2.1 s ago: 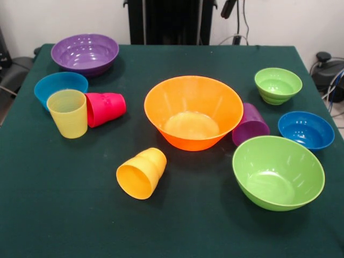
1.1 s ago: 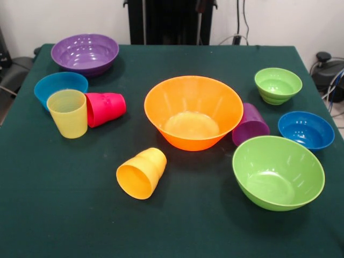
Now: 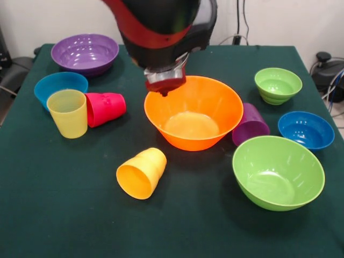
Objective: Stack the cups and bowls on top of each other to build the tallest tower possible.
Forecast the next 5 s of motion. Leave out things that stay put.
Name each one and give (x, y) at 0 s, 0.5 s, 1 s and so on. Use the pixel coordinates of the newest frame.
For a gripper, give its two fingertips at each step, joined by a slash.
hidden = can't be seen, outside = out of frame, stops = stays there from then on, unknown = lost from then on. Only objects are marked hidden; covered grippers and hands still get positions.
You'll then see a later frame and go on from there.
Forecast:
robot gripper: (164, 95)/(166, 81) (155, 101)/(157, 85) (157, 104)/(159, 88) (155, 119)/(158, 101) (152, 137)/(154, 117) (151, 152)/(153, 130) (138, 160)/(142, 136) (122, 162)/(127, 137) (110, 169)/(115, 143) (103, 182)/(108, 154) (103, 189)/(108, 160)

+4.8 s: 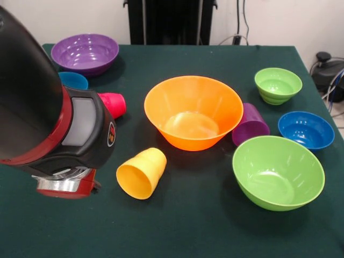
robot gripper: (99, 188)/(105, 159) (109, 192)/(113, 161) (122, 197)/(124, 164) (133, 188)/(135, 153) (139, 167)/(139, 133) (138, 164)/(137, 129) (133, 176)/(132, 141) (128, 185)/(127, 150) (128, 184)/(127, 149) (128, 183)/(128, 149) (134, 185)/(134, 151)

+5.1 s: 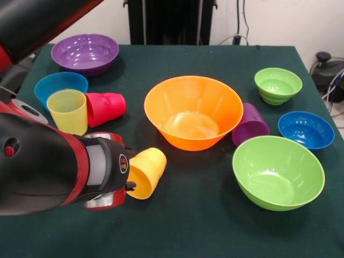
ribbed yellow cup: (141, 173) (142, 173) (143, 173) (144, 174) (147, 174) (151, 178) (153, 182) (160, 185) (155, 184) (142, 180) (137, 169)
robot gripper: (136, 186)/(135, 152) (145, 188)/(144, 156) (153, 186)/(151, 156) (155, 181)/(153, 155) (150, 171)/(149, 156) (148, 164)/(147, 156) (153, 166)/(152, 160) (160, 169)/(159, 164) (154, 168)/(154, 163) (141, 165)/(141, 160) (137, 156)/(137, 151)

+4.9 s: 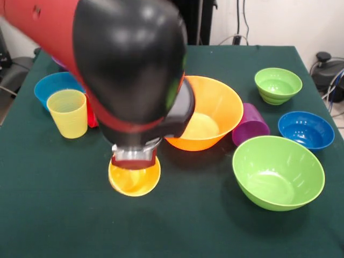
ribbed yellow cup: (134, 172) (146, 155) (136, 151) (120, 133) (112, 103) (131, 86) (149, 88) (170, 83) (187, 75) (185, 82) (182, 97)
robot gripper: (134, 159)/(134, 154) (149, 144)/(149, 138) (139, 137)/(139, 132) (123, 120)/(124, 115) (114, 89)/(115, 85) (132, 71)/(133, 67) (150, 72)/(150, 67) (170, 68)/(170, 64) (187, 60)/(186, 56) (184, 67)/(184, 62) (182, 82)/(182, 78)

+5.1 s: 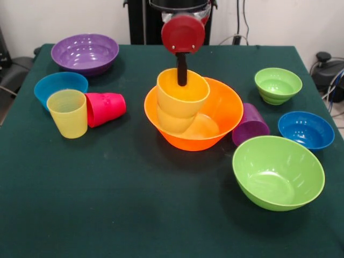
ribbed yellow cup: (182, 100) (210, 98) (222, 99) (195, 102) (200, 95) (208, 96) (192, 104) (176, 108) (181, 105) (193, 104) (198, 108)
robot gripper: (182, 85)/(182, 81) (209, 84)/(208, 80) (220, 86)/(218, 82) (195, 89)/(193, 85) (199, 83)/(198, 79) (206, 84)/(205, 80) (190, 93)/(189, 89) (172, 97)/(171, 93) (178, 94)/(177, 90) (190, 92)/(188, 88) (195, 96)/(193, 92)

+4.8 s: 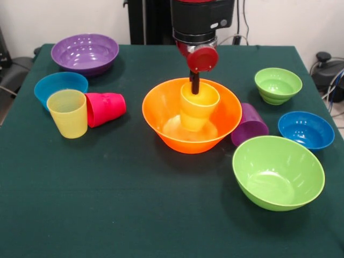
ribbed yellow cup: (199, 106) (198, 111) stops
robot gripper: (195, 94)/(193, 89) (195, 100)/(193, 96) (196, 102)/(195, 98) (197, 104)/(193, 97) (199, 109)/(191, 94) (204, 105)/(195, 90) (209, 97)/(199, 82) (209, 91)/(197, 77) (205, 101)/(194, 86) (208, 117)/(197, 101) (217, 128)/(205, 112)

